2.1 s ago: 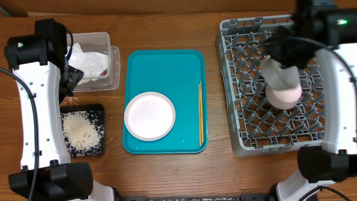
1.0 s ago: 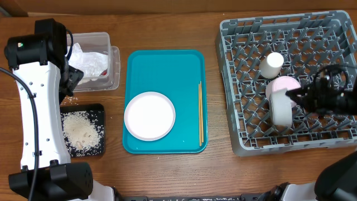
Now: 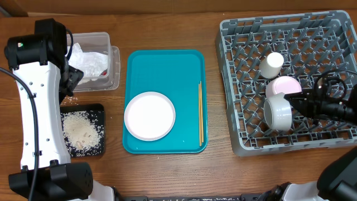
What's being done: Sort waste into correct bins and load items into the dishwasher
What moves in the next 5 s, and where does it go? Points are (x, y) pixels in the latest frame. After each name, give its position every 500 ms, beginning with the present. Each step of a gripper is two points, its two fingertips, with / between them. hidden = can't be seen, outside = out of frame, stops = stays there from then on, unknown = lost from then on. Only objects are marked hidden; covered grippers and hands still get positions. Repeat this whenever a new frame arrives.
grey bowl: (278, 112) (280, 115) (284, 119) (288, 124) (289, 124) stops
robot's right gripper: (284, 98)/(284, 98) (283, 98)/(283, 98) (300, 102)/(300, 102) (317, 105)/(318, 105) (295, 115)/(295, 115) (288, 119)/(288, 119) (292, 115)/(292, 115) (272, 102)/(273, 103) (201, 96)/(225, 97) (191, 101)/(204, 100) (196, 103)/(206, 102)

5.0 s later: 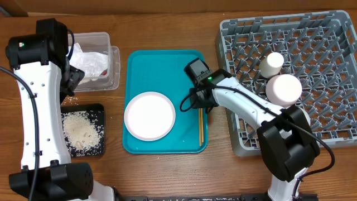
wooden chopstick: (200, 115) (200, 115) (200, 115) (200, 115) (200, 115) (199, 115) (198, 115) (207, 102) (226, 79) (244, 71) hidden
robot's right gripper: (197, 103)/(207, 101) (190, 110)/(200, 108) (190, 109)/(200, 108) (190, 109)/(199, 107) (190, 105)/(198, 104) (190, 104)/(203, 102) (191, 106)/(201, 104) (196, 105)/(196, 105) (211, 68)/(211, 68) (253, 57)/(253, 57) (243, 62)/(247, 62)

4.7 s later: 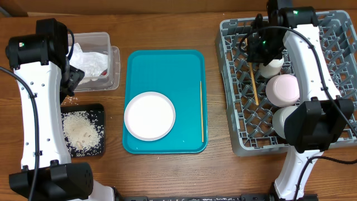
wooden chopstick: (202, 112) (202, 112) (202, 112) (202, 112) (202, 112) (198, 113) (220, 96) (250, 72) (245, 80) stops
robot's right gripper: (249, 61)/(249, 61) (242, 62)/(247, 62) (211, 70)/(217, 70) (193, 95)/(202, 96) (196, 102)/(204, 103) (199, 104)/(199, 104) (213, 78)/(213, 78) (250, 60)/(252, 60) (237, 71)/(248, 71) (231, 70)/(239, 72) (161, 83)/(182, 75)

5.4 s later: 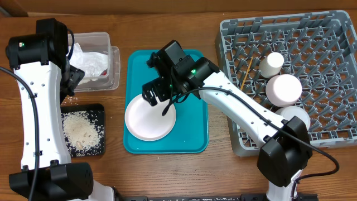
pale pink plate: (150, 116) (150, 115) (159, 102) (205, 53) (254, 30) (247, 40) (243, 42) (239, 41) stops
robot's right gripper: (145, 97)/(168, 86) (165, 104)/(180, 104) (177, 108)/(178, 108) (244, 53)/(244, 53) (282, 40)/(282, 40) (275, 50)/(275, 50) (243, 52)/(254, 55) (236, 45)/(267, 54) (237, 94)/(272, 98) (245, 120)/(279, 124) (244, 120)/(278, 124)

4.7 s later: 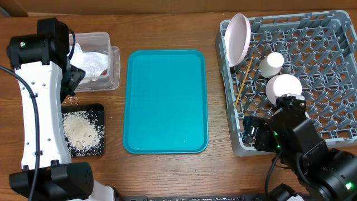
robot's left gripper: (52, 114)/(71, 87) (52, 114)/(71, 87) (52, 114)/(70, 86) (51, 114)/(71, 86) (51, 114)/(70, 86) (51, 114)/(70, 87) (51, 114)/(70, 86) (51, 113)/(70, 86) (51, 114)/(71, 87) (49, 112)/(74, 89) (66, 115)/(92, 95)
robot's right gripper: (245, 120)/(279, 124) (242, 117)/(276, 121) (232, 116)/(260, 111) (236, 118)/(262, 111) (240, 119)/(267, 110) (248, 115)/(276, 112) stops

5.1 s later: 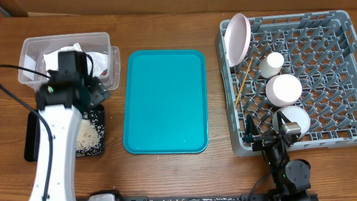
robot's left gripper: (73, 111)/(100, 93) (99, 116)/(127, 108) (100, 131)/(127, 124) (100, 127)/(127, 122) (101, 118)/(128, 116) (92, 121)/(120, 116) (93, 120)/(122, 117) stops

